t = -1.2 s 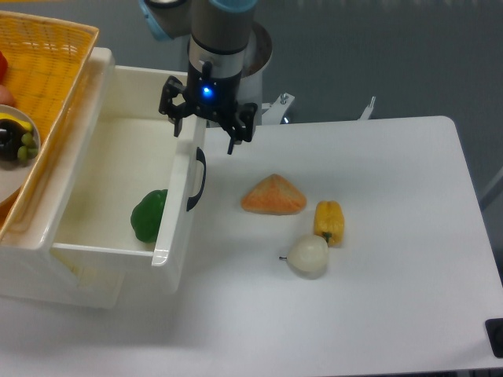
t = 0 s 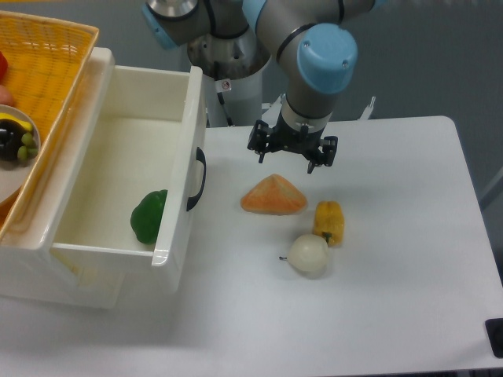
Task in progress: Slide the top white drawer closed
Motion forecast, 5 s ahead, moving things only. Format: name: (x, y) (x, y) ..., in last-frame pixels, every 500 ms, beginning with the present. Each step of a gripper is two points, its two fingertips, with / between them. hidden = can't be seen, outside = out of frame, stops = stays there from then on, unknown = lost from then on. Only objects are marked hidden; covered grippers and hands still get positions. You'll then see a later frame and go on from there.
white drawer with black handle: (134, 174) (134, 174) (134, 174) (134, 174) (134, 174) (134, 174) (134, 174) (131, 174) (126, 174) (119, 174) (112, 174)
green bell pepper: (151, 216) (151, 216) (151, 216) (151, 216) (151, 216) (151, 216) (151, 216) (147, 217) (139, 217) (130, 218) (120, 217)
gripper: (306, 171)/(261, 161) (309, 172)/(265, 167) (301, 192)/(257, 189) (280, 204)/(238, 198) (271, 206)/(229, 199) (268, 207)/(226, 200) (263, 208)/(221, 200) (256, 207)/(215, 199) (252, 208)/(210, 198) (244, 207)/(202, 198) (236, 208)/(193, 198)

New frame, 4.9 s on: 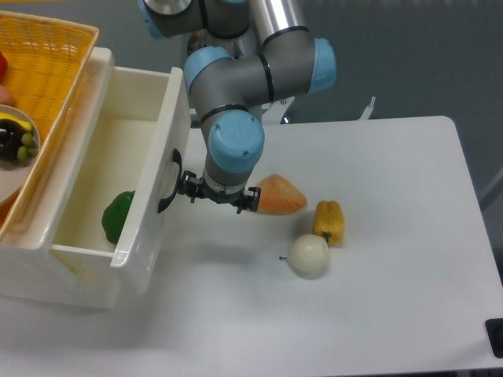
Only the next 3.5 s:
white drawer with black handle: (113, 174) (104, 174) (94, 173) (87, 172) (80, 171) (75, 170) stops
green bell pepper: (122, 218) (109, 216) (97, 214) hidden hidden hidden hidden hidden
gripper: (238, 208)/(195, 198) (226, 207)/(183, 197) (215, 206)/(172, 196) (196, 205)/(153, 194) (190, 204)/(147, 192) (189, 203)/(146, 192) (190, 202)/(147, 190) (227, 207)/(183, 196)

